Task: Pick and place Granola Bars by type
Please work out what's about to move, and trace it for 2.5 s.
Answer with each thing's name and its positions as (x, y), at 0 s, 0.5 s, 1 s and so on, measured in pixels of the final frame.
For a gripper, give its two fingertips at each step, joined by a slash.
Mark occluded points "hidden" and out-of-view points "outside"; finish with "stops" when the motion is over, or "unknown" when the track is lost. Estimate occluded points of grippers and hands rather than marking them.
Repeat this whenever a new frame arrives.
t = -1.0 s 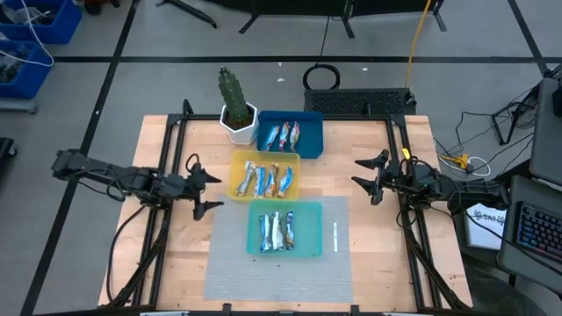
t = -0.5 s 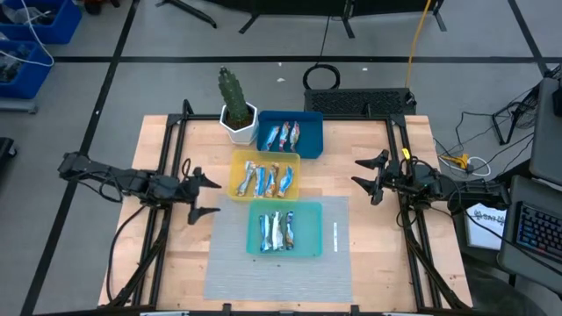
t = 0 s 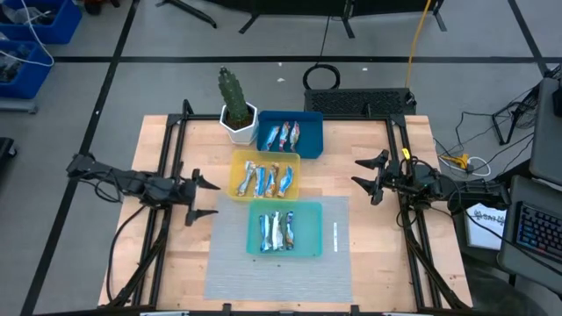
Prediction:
left gripper: (220, 189)/(219, 212) (215, 174)/(218, 195) (213, 168)/(218, 188) stops

